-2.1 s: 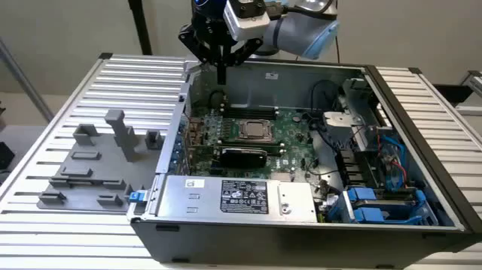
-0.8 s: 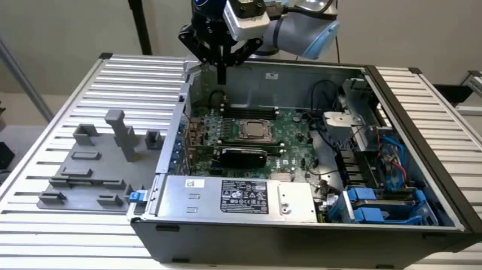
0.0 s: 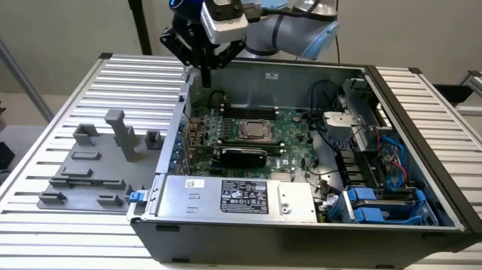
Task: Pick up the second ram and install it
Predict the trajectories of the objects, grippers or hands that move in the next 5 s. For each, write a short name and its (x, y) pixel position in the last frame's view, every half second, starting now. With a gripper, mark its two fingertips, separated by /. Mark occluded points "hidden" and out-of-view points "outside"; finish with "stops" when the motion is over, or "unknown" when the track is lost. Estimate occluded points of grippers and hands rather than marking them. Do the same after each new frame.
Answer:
gripper: (209, 85)/(209, 85) (196, 87)/(196, 87) (183, 89)/(183, 89) (169, 90)/(169, 90) (155, 92)/(155, 92) (141, 93)/(141, 93) (127, 94)/(127, 94) (115, 96)/(115, 96) (102, 99)/(102, 99) (90, 101)/(90, 101) (78, 104)/(78, 104)

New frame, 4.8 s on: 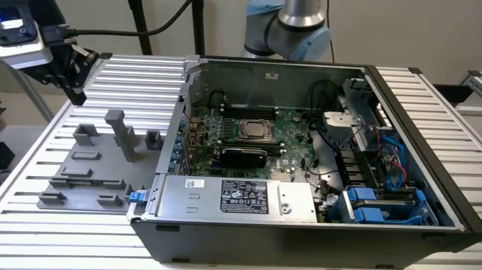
gripper: (82, 103)/(82, 103) (71, 106)/(71, 106) (66, 107)/(66, 107) (64, 109)/(64, 109) (61, 112)/(61, 112) (61, 115)/(61, 115) stops

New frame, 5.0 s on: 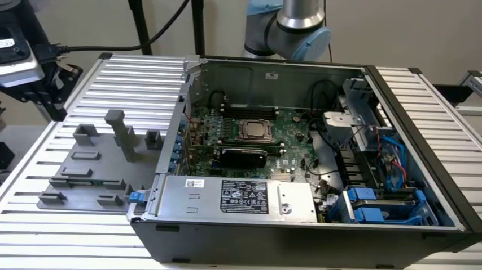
gripper: (61, 119)/(61, 119) (62, 120)/(62, 120) (63, 121)/(63, 121) (64, 123)/(64, 123) (64, 124)/(64, 124) (65, 126)/(65, 126) (66, 128)/(66, 128) (67, 129)/(67, 129) (68, 131)/(68, 131) stops

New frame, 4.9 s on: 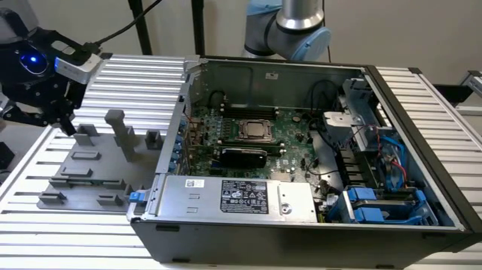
gripper: (70, 133)/(70, 133) (71, 135)/(71, 135) (72, 137)/(72, 137) (73, 138)/(73, 138) (74, 139)/(74, 139) (75, 141)/(75, 141) (75, 142)/(75, 142) (75, 146)/(75, 146) (76, 150)/(76, 150) (85, 132)/(63, 167) (86, 135)/(66, 170)

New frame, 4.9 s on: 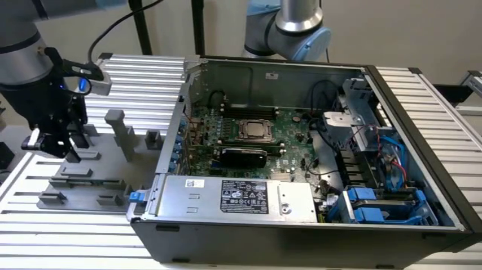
gripper: (86, 135)/(65, 170) (88, 138)/(67, 173) (89, 143)/(68, 178) (90, 147)/(70, 183) (91, 151)/(71, 187) (91, 156)/(72, 191) (92, 158)/(74, 194) (94, 160)/(75, 196) stops

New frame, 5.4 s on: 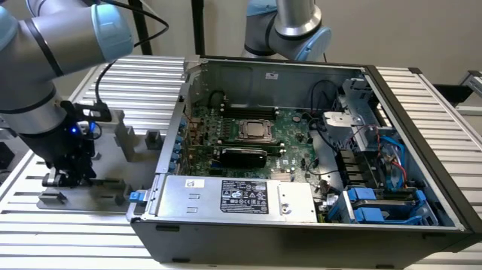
green RAM stick: (87, 181) (87, 181) (87, 181) (87, 181) (87, 181) (87, 181) (87, 181) (86, 180) (84, 176) (81, 171) (77, 166)
gripper: (94, 162)/(77, 198) (95, 163)/(77, 199) (95, 163)/(78, 199) (95, 164)/(79, 198) (90, 183)/(90, 183) (90, 183)/(90, 183) (90, 183)/(90, 183) (90, 182)/(90, 182) (89, 181)/(89, 181) (86, 177)/(86, 177) (82, 170)/(82, 170)

